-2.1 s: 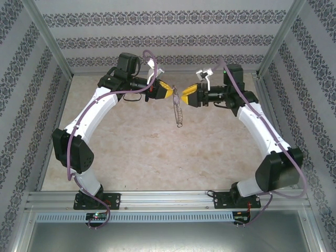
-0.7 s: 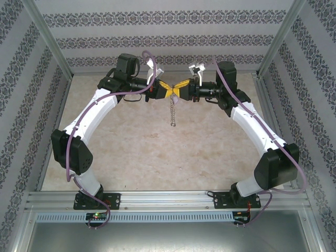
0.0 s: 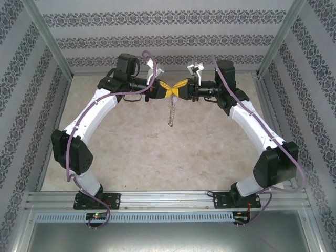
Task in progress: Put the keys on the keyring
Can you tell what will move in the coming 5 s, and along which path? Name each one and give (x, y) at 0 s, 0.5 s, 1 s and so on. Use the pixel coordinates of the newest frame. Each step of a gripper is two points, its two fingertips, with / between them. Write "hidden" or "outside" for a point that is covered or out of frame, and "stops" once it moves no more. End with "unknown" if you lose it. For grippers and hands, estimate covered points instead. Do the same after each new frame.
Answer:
metal keyring plate with small rings: (172, 107) (172, 108) (173, 109) (169, 110) (169, 110) (168, 111) (172, 110) (174, 110) (170, 109) (165, 108) (163, 108)
key with purple tag: (175, 98) (175, 97) (176, 97) (177, 100) (175, 102) (175, 102) (177, 102) (177, 102) (174, 105) (170, 108) (168, 109)
robot's left gripper: (172, 92)/(172, 92) (172, 92)/(172, 92) (165, 84)/(166, 90) (165, 89)/(166, 92) (169, 92)/(169, 95) (171, 95)/(171, 96) (172, 98)/(172, 98) (172, 95)/(172, 95) stops
robot's right gripper: (173, 90)/(174, 88) (173, 89)/(173, 89) (175, 84)/(175, 84) (174, 94)/(174, 94) (173, 94)/(173, 94) (172, 94)/(172, 94) (175, 94)/(177, 89) (183, 99)/(185, 94) (177, 103)/(177, 99) (172, 105)/(172, 105) (172, 109)/(172, 106)

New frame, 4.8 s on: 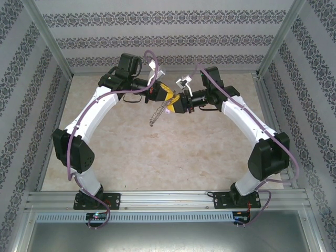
metal keyring plate with small rings: (162, 108) (164, 109) (166, 109) (169, 109) (173, 110) (173, 111) (169, 111) (169, 109) (170, 111) (171, 113) (170, 114)
key with purple tag: (168, 110) (169, 107) (170, 104) (172, 102) (174, 102) (173, 102) (172, 102) (173, 101) (173, 103) stops
robot's left gripper: (172, 95)/(172, 95) (173, 94)/(173, 94) (172, 93)/(172, 93) (172, 93)/(172, 93) (172, 93)/(172, 93) (172, 93)/(172, 93) (171, 93)/(171, 93) (170, 90)/(171, 94) (167, 87)/(168, 92) (168, 94)/(168, 98) (168, 97)/(168, 101)
robot's right gripper: (167, 108)/(168, 106) (185, 101)/(185, 97) (175, 97)/(175, 95) (174, 96)/(175, 92) (177, 92)/(178, 88) (174, 94)/(175, 90) (173, 93)/(173, 93) (174, 91)/(174, 91) (173, 94)/(173, 94) (173, 98)/(173, 98) (172, 97)/(172, 97)

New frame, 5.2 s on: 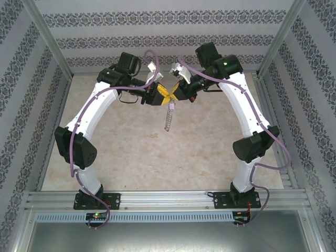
metal keyring plate with small rings: (170, 113) (169, 115) (170, 113) (172, 112) (173, 110) (176, 111) (178, 111) (177, 112) (173, 113) (170, 113) (174, 112)
robot's left gripper: (169, 96)/(169, 100) (169, 96)/(169, 98) (170, 98)/(170, 98) (170, 95)/(170, 95) (171, 94)/(171, 94) (172, 94)/(172, 94) (172, 93)/(172, 93) (172, 93)/(172, 93) (173, 93)/(173, 93) (173, 93)/(173, 93) (172, 89)/(172, 93)
robot's right gripper: (172, 96)/(172, 96) (171, 96)/(171, 96) (173, 97)/(175, 91) (182, 100)/(184, 96) (175, 104)/(176, 100) (172, 105)/(172, 105) (172, 106)/(173, 104) (182, 99)/(183, 96) (176, 95)/(177, 92) (174, 95)/(174, 94) (176, 91)/(176, 91)

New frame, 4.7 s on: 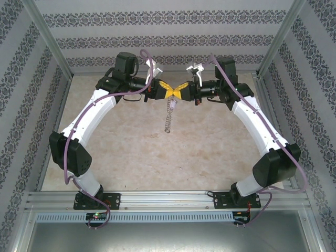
metal keyring plate with small rings: (170, 113) (177, 110) (177, 113) (176, 115) (174, 117) (174, 116) (176, 113) (174, 111) (170, 111) (174, 114) (172, 113)
key with purple tag: (173, 103) (179, 102) (179, 105) (178, 106) (178, 107) (179, 107) (180, 106) (177, 105) (174, 107) (175, 106) (177, 106)
robot's left gripper: (173, 93)/(173, 93) (171, 88)/(172, 93) (170, 94)/(171, 98) (172, 96)/(172, 101) (174, 98)/(174, 101) (174, 99)/(174, 99) (176, 98)/(176, 98) stops
robot's right gripper: (174, 93)/(174, 93) (178, 93)/(179, 93) (177, 97)/(177, 97) (177, 99)/(177, 99) (176, 99)/(176, 99) (176, 99)/(178, 95) (186, 105)/(188, 100) (177, 106)/(177, 106) (173, 108)/(174, 106) (187, 99)/(188, 96) (179, 97)/(180, 94)

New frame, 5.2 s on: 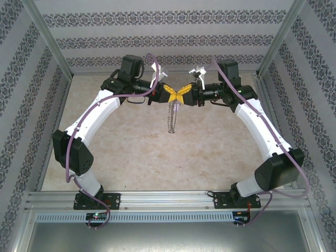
metal keyring plate with small rings: (172, 114) (173, 114) (171, 111) (169, 107) (169, 103) (169, 99) (169, 97) (167, 95) (167, 98) (163, 90) (167, 82)
key with purple tag: (176, 107) (176, 105) (175, 102) (174, 99) (173, 96) (172, 92) (171, 91) (170, 88) (168, 92) (168, 96) (171, 97)
robot's left gripper: (176, 97)/(176, 97) (176, 94)/(176, 96) (162, 83)/(168, 87) (156, 95)/(163, 88) (155, 102)/(157, 89) (158, 100)/(158, 87) (156, 101)/(155, 87) (156, 104)/(156, 89) (158, 107)/(158, 93) (157, 97)/(157, 93) (157, 88)/(157, 88)
robot's right gripper: (177, 98)/(178, 95) (177, 96)/(177, 96) (177, 93)/(177, 93) (176, 89)/(176, 89) (175, 83)/(175, 83) (171, 82)/(172, 82) (172, 81)/(173, 81) (172, 77)/(172, 77) (169, 83)/(169, 83) (170, 87)/(170, 87) (170, 95)/(174, 93)

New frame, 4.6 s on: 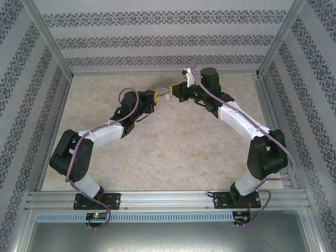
metal keyring plate with small rings: (162, 88) (168, 81) (174, 73) (183, 85) (195, 120) (201, 138) (196, 132) (190, 117) (185, 110) (180, 110) (176, 109)
key with purple tag: (168, 96) (171, 97) (174, 97) (177, 107) (180, 137) (189, 153) (192, 154) (191, 138) (188, 131) (179, 127) (170, 124)
robot's left gripper: (156, 94)/(156, 93) (158, 85)/(158, 85) (166, 75)/(166, 75) (176, 80)/(176, 80) (186, 119)/(186, 119) (193, 137)/(193, 137) (190, 131)/(190, 131) (184, 117)/(184, 117) (174, 108)/(178, 106) (162, 105)/(169, 96) (143, 112)/(154, 99)
robot's right gripper: (170, 88)/(170, 88) (171, 95)/(176, 93) (194, 98)/(200, 97) (208, 101)/(217, 102) (228, 107)/(238, 112) (234, 108)/(244, 114) stops

